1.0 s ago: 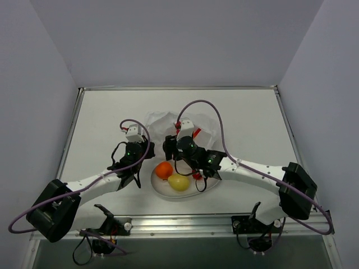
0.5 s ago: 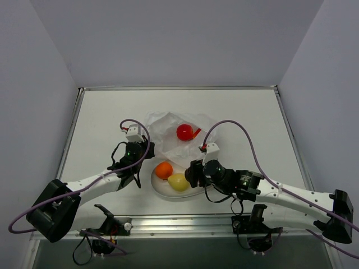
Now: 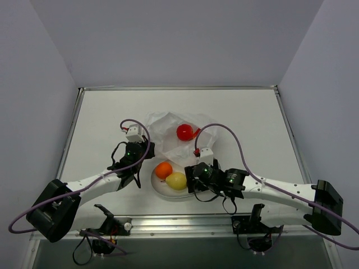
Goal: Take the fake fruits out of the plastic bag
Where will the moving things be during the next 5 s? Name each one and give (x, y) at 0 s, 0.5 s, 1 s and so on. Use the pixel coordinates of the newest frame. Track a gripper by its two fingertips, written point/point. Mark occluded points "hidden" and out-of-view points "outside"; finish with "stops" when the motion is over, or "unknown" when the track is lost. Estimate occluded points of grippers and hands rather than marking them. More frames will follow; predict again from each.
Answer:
translucent white plastic bag: (181, 137) (181, 137) (181, 133) (181, 131) (184, 133) (184, 133) (185, 133) (185, 133) (186, 132) (192, 128) (194, 125)
round red apple: (185, 132) hidden hidden hidden (170, 140) (199, 158) (208, 171) (210, 175) stops
robot's left gripper: (154, 142)/(154, 142) (155, 143)/(155, 143) (155, 143)/(155, 143) (155, 143)/(155, 143) (156, 141)/(156, 141) (156, 141)/(156, 141) (155, 140)/(155, 140) (157, 141)/(157, 141) (159, 142)/(159, 142) (165, 145)/(165, 145) (168, 148)/(168, 148)
robot's right gripper: (187, 185)/(203, 180) (170, 149)/(178, 147) (175, 135)/(191, 132) (176, 132)/(189, 130) (164, 143)/(177, 139) (193, 164)/(206, 162) (202, 172)/(216, 173) (199, 157)/(209, 157) (183, 138)/(184, 138) (204, 133)/(212, 133) (204, 130)/(220, 132)

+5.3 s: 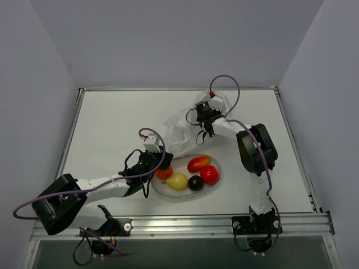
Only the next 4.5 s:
translucent white plastic bag: (194, 123) (199, 123) (205, 124) (212, 119) (212, 117) (211, 115) (210, 116) (208, 119) (206, 123) (204, 127)
small red-orange fruit: hidden hidden (205, 126) (197, 134) (189, 152) (183, 165) stops
robot's left gripper: (173, 154)/(173, 154) (175, 154)/(175, 154) (177, 149)/(177, 149) (179, 133)/(179, 133) (174, 120)/(174, 120) (175, 122)/(175, 122) (174, 124)/(174, 124) (161, 122)/(172, 120) (131, 123)/(148, 121) (102, 139)/(123, 139)
robot's right gripper: (206, 116)/(222, 121) (207, 116)/(216, 120) (201, 123)/(211, 124) (191, 133)/(199, 132) (182, 156)/(191, 153) (178, 164)/(188, 160) (176, 159)/(191, 153) (216, 136)/(216, 136) (237, 135)/(248, 136) (258, 130)/(275, 137)

